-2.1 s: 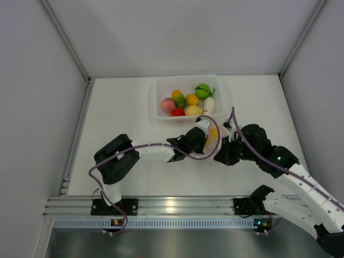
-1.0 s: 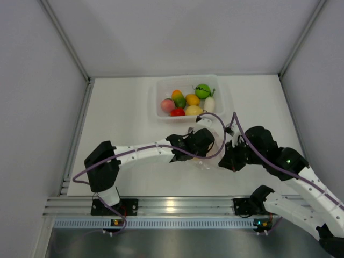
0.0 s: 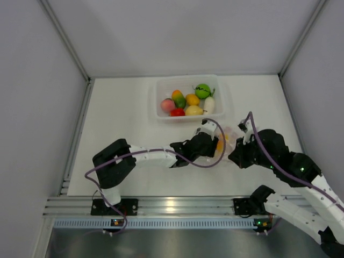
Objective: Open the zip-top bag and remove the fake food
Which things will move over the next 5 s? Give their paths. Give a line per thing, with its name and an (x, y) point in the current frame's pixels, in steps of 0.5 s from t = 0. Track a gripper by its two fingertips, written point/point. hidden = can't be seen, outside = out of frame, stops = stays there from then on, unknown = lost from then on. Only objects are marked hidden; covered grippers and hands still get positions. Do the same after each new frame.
clear zip-top bag: (220, 145) (208, 148) (195, 151) (198, 149) (202, 147) (203, 145) (203, 144) (201, 144) (197, 143) stops
yellow-orange fake mango: (219, 144) (200, 151) (181, 158) hidden hidden hidden hidden hidden hidden hidden hidden
robot's left gripper: (207, 142)/(216, 146) (199, 146)/(199, 147) (186, 145)/(186, 145) (190, 143)/(191, 143) (190, 142)/(195, 144) (185, 140)/(192, 143) (185, 139)/(195, 143) (180, 140)/(191, 143) (172, 140)/(183, 142) (173, 142)/(184, 144) (177, 144)/(188, 146)
robot's right gripper: (229, 157)/(229, 157) (222, 144)/(222, 144) (216, 149)/(216, 149) (219, 155)/(219, 155) (219, 155)/(220, 155) (220, 154)/(220, 154) (221, 152)/(221, 152) (219, 150)/(219, 150) (221, 155)/(221, 155) (217, 144)/(218, 144) (208, 137)/(212, 136)

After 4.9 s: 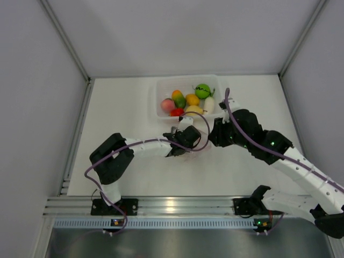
clear zip-top bag: (196, 144) (197, 144) (198, 145) (199, 144) (199, 145) (199, 148) (201, 154) (199, 157) (191, 140) (190, 143) (187, 152)
yellow-orange fake mango: hidden (188, 149) (190, 149) (191, 148) (192, 149) (194, 155) (198, 162) (200, 153) (191, 141) (192, 143) (190, 147)
robot's left gripper: (176, 143)/(187, 145) (180, 145)/(191, 147) (182, 145)/(193, 147) (184, 144)/(195, 146) (185, 145)/(196, 146) (190, 150)/(201, 152) (198, 157)/(208, 161) (194, 155)/(202, 163) (181, 140)/(192, 145) (186, 143)/(196, 148) (188, 151)/(196, 158)
robot's right gripper: (209, 137)/(213, 135) (209, 137)/(214, 136) (214, 136)/(220, 135) (215, 137)/(220, 137) (212, 139)/(217, 138) (214, 138)/(214, 138) (212, 134)/(212, 134) (204, 137)/(204, 137) (201, 140)/(201, 140) (205, 140)/(205, 140) (204, 140)/(204, 140)

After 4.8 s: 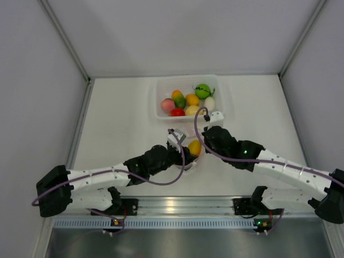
clear zip-top bag: (190, 148) (182, 160) (186, 154) (208, 144) (228, 137) (248, 130) (247, 139) (239, 142) stops
yellow-orange fake mango: (194, 148) (181, 144) (174, 115) (177, 90) (182, 88) (188, 87) stops
robot's left gripper: (189, 150)/(198, 157) (177, 143)/(186, 149) (169, 123)/(180, 122) (173, 94)/(183, 91) (181, 89)/(191, 86) (180, 86)/(195, 83) (167, 86)/(184, 83) (153, 117)/(170, 115) (139, 126)/(157, 125) (135, 131)/(153, 129) (127, 134)/(145, 129)
robot's right gripper: (206, 139)/(206, 139) (195, 142)/(195, 142) (203, 144)/(203, 144) (232, 132)/(232, 132) (265, 118)/(265, 118) (272, 116)/(272, 116) (264, 127)/(264, 127) (253, 131)/(253, 131) (237, 139)/(240, 137) (239, 136)/(251, 132) (227, 129)/(249, 125)

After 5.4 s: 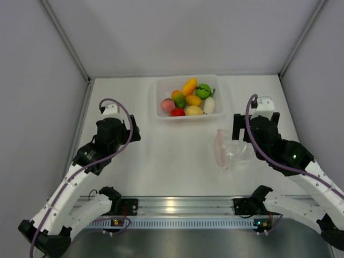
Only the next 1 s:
robot's left gripper: (118, 132)/(137, 129) (103, 134)/(123, 129) (95, 138)/(116, 131)
robot's right gripper: (236, 125)/(260, 124) (250, 128)/(275, 129) (249, 131)/(274, 132)

